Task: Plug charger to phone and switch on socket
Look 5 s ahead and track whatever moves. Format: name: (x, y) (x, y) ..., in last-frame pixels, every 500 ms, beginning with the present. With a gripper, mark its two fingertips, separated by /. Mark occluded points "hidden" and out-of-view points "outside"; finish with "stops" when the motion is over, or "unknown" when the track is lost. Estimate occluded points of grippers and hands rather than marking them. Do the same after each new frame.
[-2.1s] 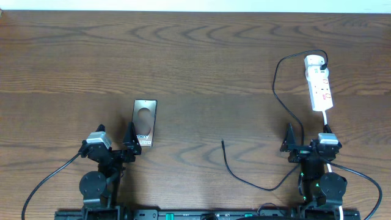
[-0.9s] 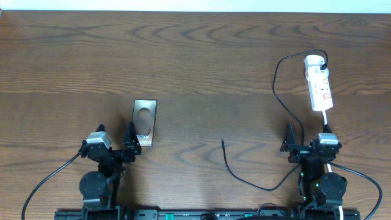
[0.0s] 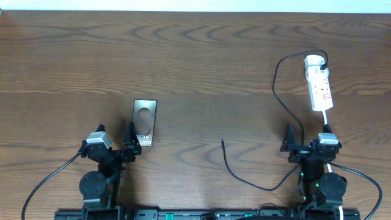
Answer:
robot's left gripper: (105, 124)/(132, 123) (105, 124)/(132, 123) (105, 124)/(132, 122) (101, 116)/(129, 115) (100, 81)/(129, 76) (107, 91)/(135, 87) (122, 103)/(147, 102) (128, 103)/(152, 104) (133, 114)/(157, 116) (133, 119)/(156, 121) (132, 118)/(155, 120)

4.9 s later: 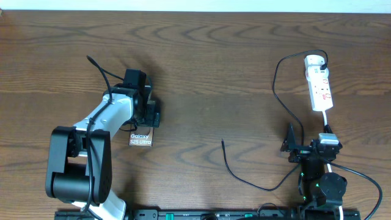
Galaxy smartphone: (143, 123) (142, 123) (142, 123) (142, 123) (142, 123) (144, 111) (145, 96) (150, 94) (150, 94) (135, 105) (134, 117)
robot's left gripper: (132, 118)/(155, 121) (132, 118)/(155, 120) (134, 118)/(153, 120) (134, 118)/(153, 120) (135, 118)/(154, 121) (134, 99)/(154, 96) (145, 101)/(147, 80) (156, 105)/(148, 79) (155, 104)/(148, 79) (124, 115)/(129, 94) (121, 123)/(130, 103)

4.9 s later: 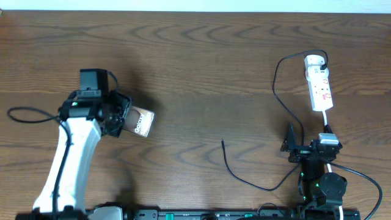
Galaxy smartphone: (131, 118) (145, 113) (146, 113) (149, 110) (150, 111) (153, 110) (156, 109) (158, 109) (159, 108) (160, 108) (165, 104)
robot's left gripper: (119, 122)/(128, 102) (136, 118)/(144, 99) (138, 117)/(146, 98) (141, 114)/(148, 94) (143, 116)/(149, 96) (148, 118)/(149, 98) (152, 118)/(150, 98) (155, 118)/(152, 98) (155, 118)/(153, 98) (155, 118)/(153, 98) (155, 122)/(155, 96)
robot's right gripper: (290, 124)/(324, 126) (290, 124)/(324, 126) (296, 119)/(331, 122) (255, 69)/(275, 64) (191, 74)/(198, 76) (165, 90)/(176, 92) (156, 105)/(170, 106) (154, 108)/(164, 108) (159, 108)/(160, 108) stops

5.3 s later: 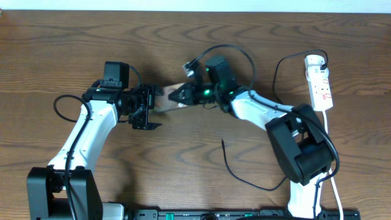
Galaxy smartphone: (172, 98) (184, 73) (181, 44) (176, 38) (162, 43) (157, 45) (155, 45) (153, 44) (151, 44) stops
robot's left gripper: (159, 120)/(162, 94) (164, 87)/(170, 63) (161, 53)/(168, 35) (154, 42)/(161, 24) (151, 40)/(157, 24) (151, 36)/(154, 28) (151, 35)/(152, 30) (150, 35)/(152, 31) (149, 33)/(149, 32) stops
robot's right gripper: (169, 97)/(170, 97) (189, 71)/(189, 71) (188, 43)/(188, 43) (181, 39)/(181, 39) (166, 47)/(166, 47) (164, 48)/(164, 48) (162, 48)/(162, 48) (160, 48)/(160, 49) (158, 48)/(158, 49) (157, 48)/(157, 49) (156, 50)/(156, 51)

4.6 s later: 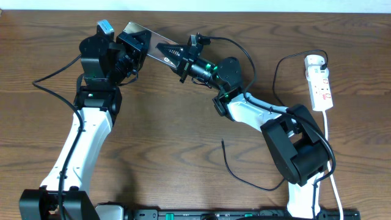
Galaxy smartphone: (150, 44) (149, 43) (142, 44) (142, 44) (146, 43) stops
robot's right gripper: (157, 48)/(157, 49) (150, 56)/(149, 58) (146, 60)/(145, 66) (146, 60)/(145, 66) (148, 61)/(148, 62) (149, 61)/(149, 61) (149, 61)/(149, 61) (149, 61)/(149, 62) (150, 61)/(150, 62) (151, 60)/(151, 65) (153, 51)/(150, 71)

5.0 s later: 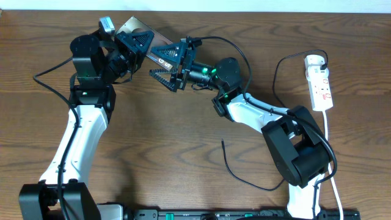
Galaxy smartphone: (148, 43) (149, 45) (145, 45) (128, 43) (121, 48) (125, 57) (126, 61) (140, 67) (153, 72) stops
robot's left gripper: (152, 34)/(152, 33) (153, 35)/(153, 34) (151, 36)/(151, 35) (127, 34)/(127, 33) (124, 39)/(123, 39) (130, 48)/(130, 48) (132, 51)/(131, 51) (156, 59)/(156, 59) (159, 64)/(159, 64) stops
robot's right gripper: (153, 51)/(150, 71) (155, 50)/(152, 71) (155, 50)/(152, 70) (155, 51)/(153, 70) (157, 62)/(162, 73) (191, 52)/(198, 65) (210, 69)/(234, 75) (215, 101)/(244, 98) (217, 128)/(247, 123) (220, 143)/(244, 143) (218, 153)/(240, 153)

